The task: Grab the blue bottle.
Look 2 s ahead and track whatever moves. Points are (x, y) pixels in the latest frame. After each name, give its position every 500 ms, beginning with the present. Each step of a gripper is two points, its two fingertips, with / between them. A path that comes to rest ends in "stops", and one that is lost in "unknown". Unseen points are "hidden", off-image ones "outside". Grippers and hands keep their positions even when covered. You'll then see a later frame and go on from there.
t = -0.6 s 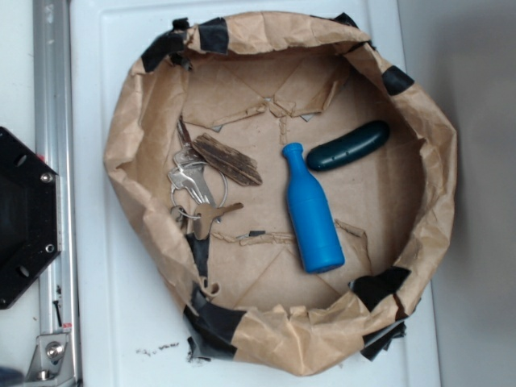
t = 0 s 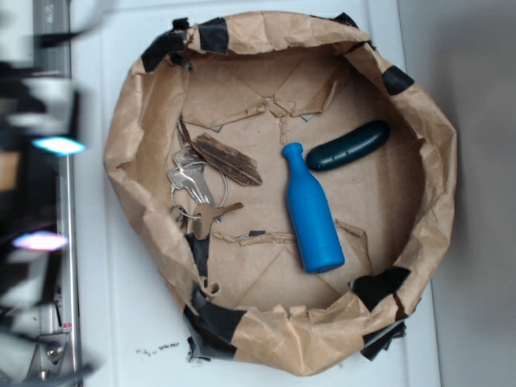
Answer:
robot's right gripper: (45, 135)/(27, 257) (259, 126)/(215, 207) (349, 191)/(300, 250) (337, 253)/(287, 286) (334, 177)/(288, 242)

